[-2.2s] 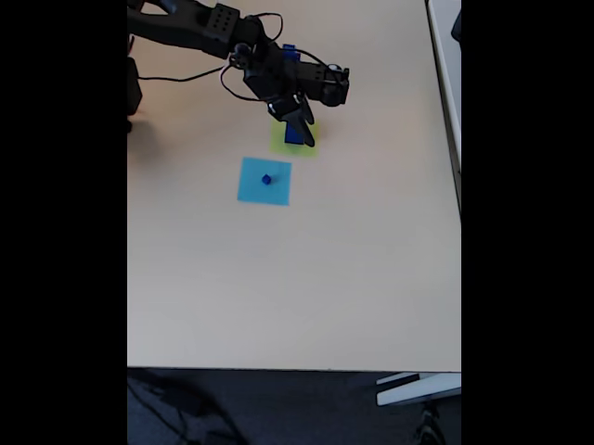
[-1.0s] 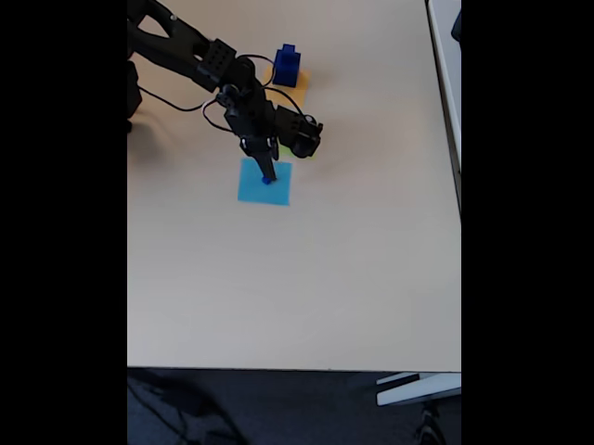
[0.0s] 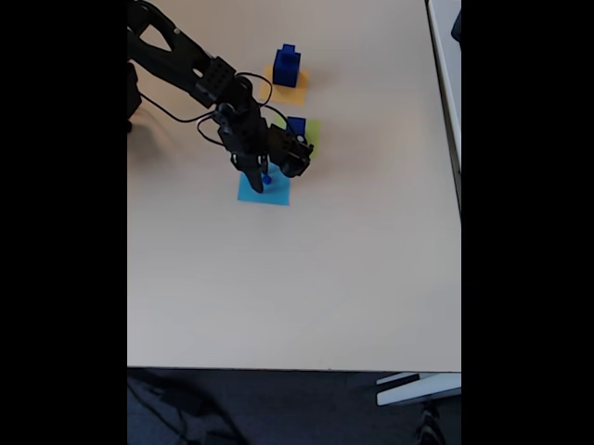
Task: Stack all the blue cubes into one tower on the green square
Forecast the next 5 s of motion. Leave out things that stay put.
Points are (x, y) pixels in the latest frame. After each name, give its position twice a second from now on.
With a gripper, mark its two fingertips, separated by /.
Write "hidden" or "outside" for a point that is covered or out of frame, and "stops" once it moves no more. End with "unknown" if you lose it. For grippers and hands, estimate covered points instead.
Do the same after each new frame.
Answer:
gripper: (268, 175)/(264, 189) (271, 175)/(267, 189) (272, 172)/(269, 184) (272, 172)/(270, 180) (272, 172)/(271, 176) (272, 172)/(271, 175) (286, 150)/(285, 153) (302, 83)/(301, 86) (303, 51)/(302, 54) (296, 34)/(296, 37) (299, 33)/(298, 36)

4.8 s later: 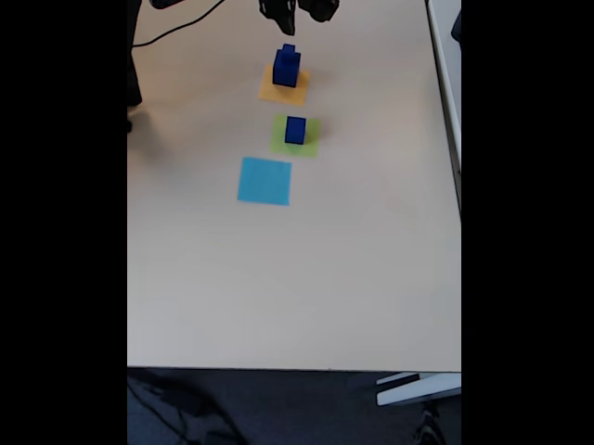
gripper: (296, 30)/(295, 33) (297, 37)/(296, 40) (294, 40)/(294, 44) (292, 41)/(292, 45) (291, 44)/(290, 47) (292, 46)/(291, 49) (293, 46)/(292, 51) (300, 39)/(300, 53) (340, 31)/(345, 54) (329, 82)/(331, 106) (313, 103)/(313, 128)

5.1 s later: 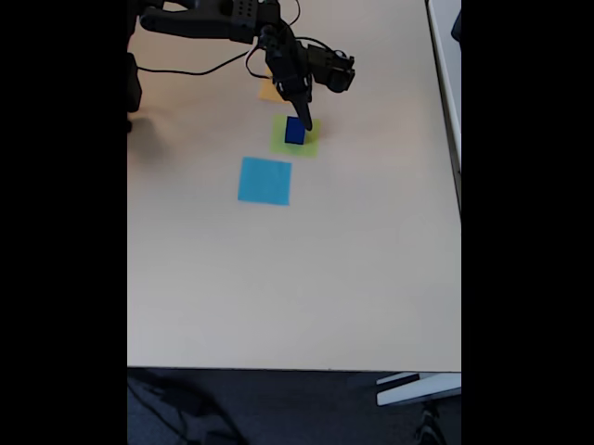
medium blue cube: (295, 131) (295, 131) (295, 131) (296, 130) (295, 129) (287, 136) (279, 142) (274, 161) (274, 167) (269, 169) (268, 171)
gripper: (313, 103)/(313, 128) (305, 105)/(304, 131) (299, 116)/(297, 142) (296, 120)/(295, 137) (296, 121)/(296, 133) (292, 118)/(292, 129) (278, 135)/(278, 147) (270, 154)/(270, 166) (272, 159)/(272, 171) (267, 161)/(267, 173) (267, 162)/(266, 175)

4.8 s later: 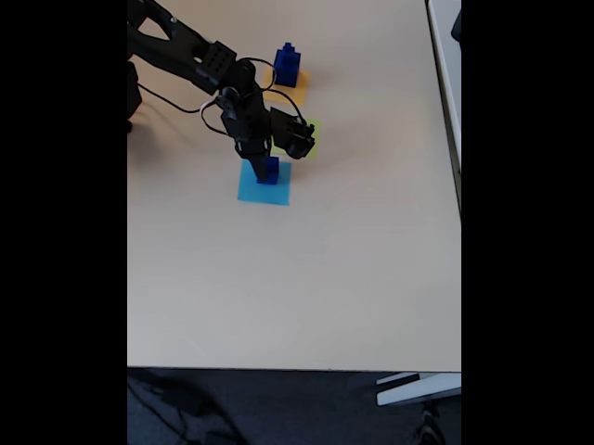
gripper: (267, 162)/(266, 174) (267, 163)/(266, 175) (267, 164)/(266, 179) (268, 165)/(266, 188) (277, 156)/(277, 181) (323, 102)/(328, 125) (343, 39)/(350, 62) (319, 31)/(319, 56) (299, 27)/(299, 50) (297, 32)/(299, 54) (295, 35)/(296, 52)

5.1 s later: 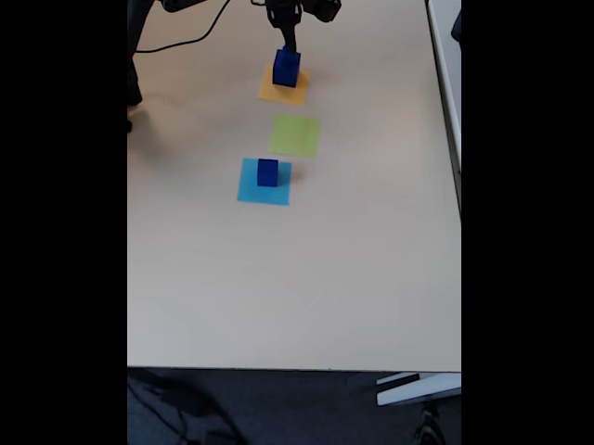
gripper: (295, 35)/(296, 52) (291, 39)/(293, 54) (290, 44)/(291, 58) (290, 45)/(292, 56) (290, 50)/(292, 59) (290, 50)/(291, 56) (290, 50)/(291, 52) (292, 56)/(293, 58) (295, 60)/(295, 62) (310, 85)/(310, 87) (313, 113)/(313, 115)

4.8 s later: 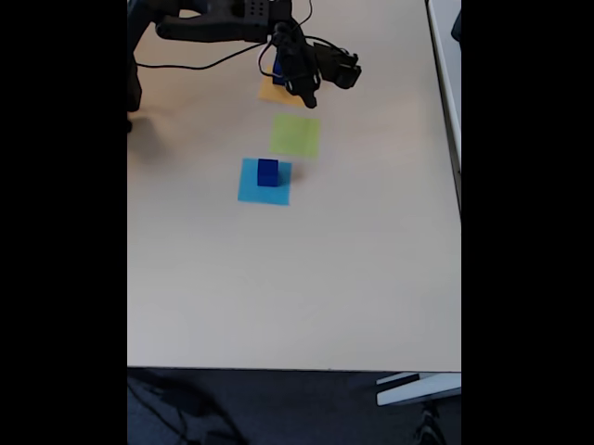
gripper: (314, 101)/(315, 103) (306, 121)/(306, 123) (299, 125)/(299, 127) (299, 127)/(298, 138) (344, 89)/(346, 103) (345, 18)/(347, 38) (313, 29)/(309, 55) (305, 35)/(302, 59) (294, 46)/(294, 68) (294, 47)/(294, 66) (294, 49)/(294, 60)

